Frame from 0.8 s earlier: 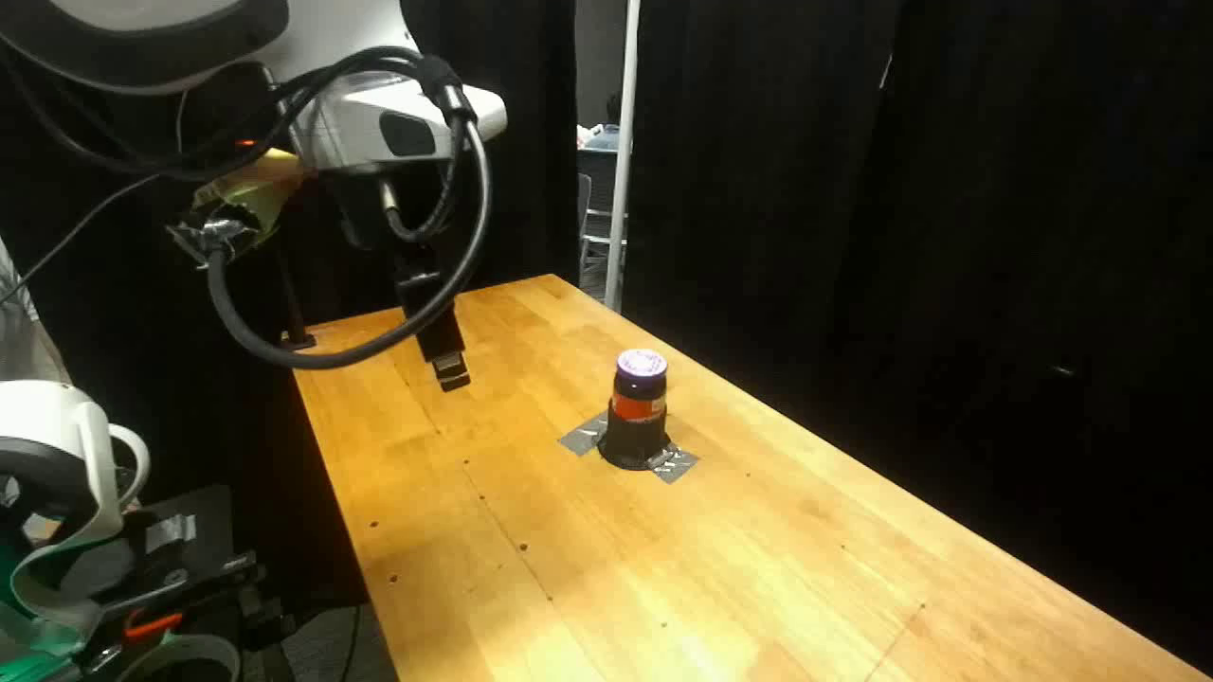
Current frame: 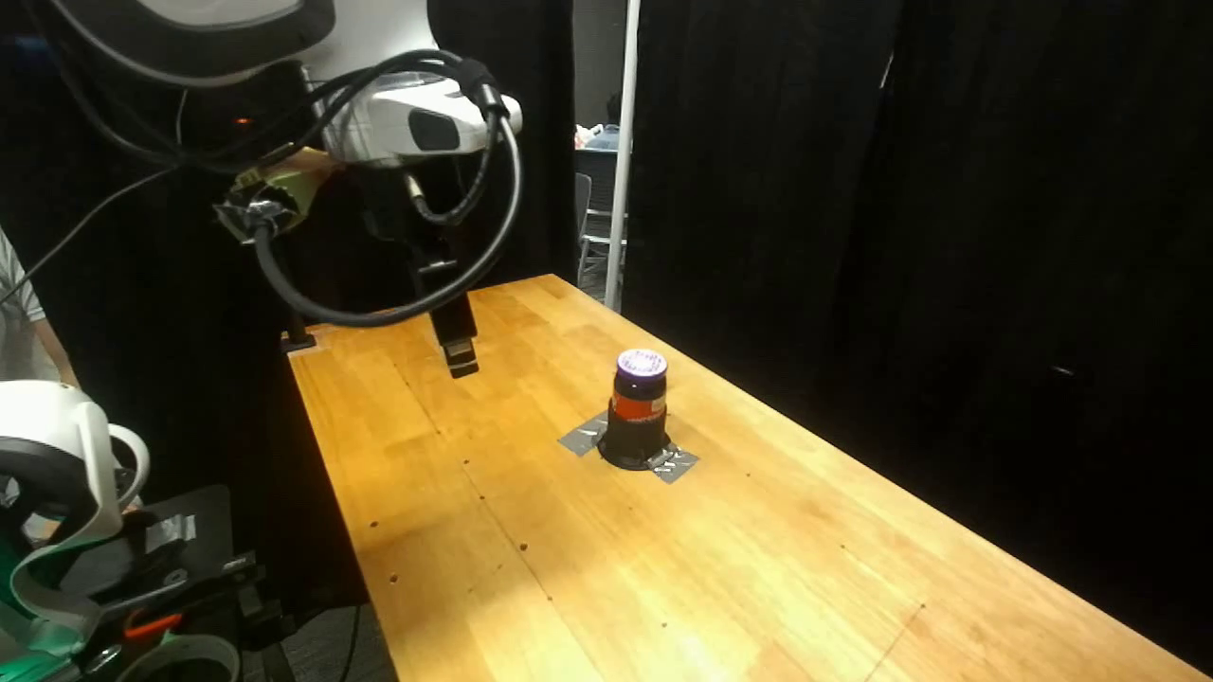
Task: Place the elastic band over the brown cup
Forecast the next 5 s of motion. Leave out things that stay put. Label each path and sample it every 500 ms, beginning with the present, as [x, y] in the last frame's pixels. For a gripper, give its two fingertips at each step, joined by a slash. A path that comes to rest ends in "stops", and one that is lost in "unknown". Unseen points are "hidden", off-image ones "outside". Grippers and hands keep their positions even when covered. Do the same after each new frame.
thin elastic band: [453, 345] [556, 344] [637, 342] [658, 344] [663, 361] [646, 366] [644, 373] [634, 376] [624, 380] [614, 383] [612, 388]
gripper: [467, 371]/[447, 326] [567, 342]/[538, 308] [661, 369]/[629, 334] [675, 364]/[645, 329] [680, 383]/[649, 349] [661, 388]/[632, 356] [659, 395]/[630, 362] [659, 401]/[630, 368] [634, 403]/[606, 369] [604, 411]/[576, 370] [597, 417]/[570, 375]

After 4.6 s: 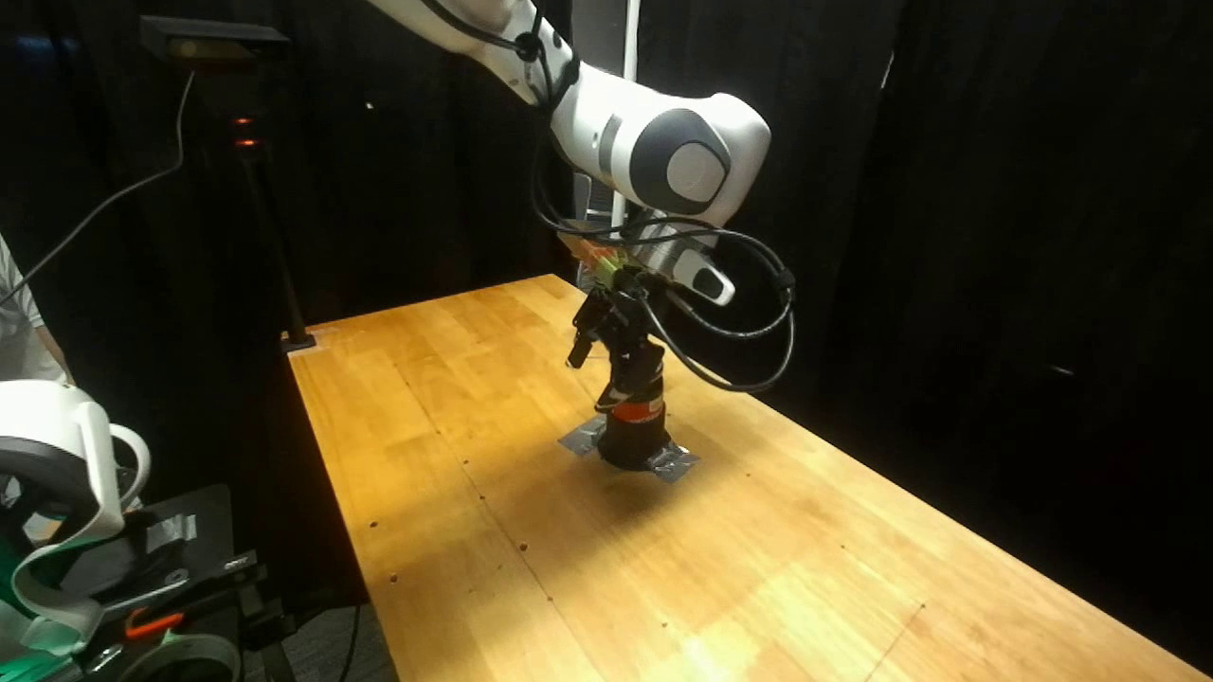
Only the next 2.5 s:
gripper: [600, 411]/[573, 369] [596, 421]/[569, 379] [572, 440]/[554, 413] [558, 432]/[556, 429] [576, 422]/[573, 419] [589, 407]/[588, 405]

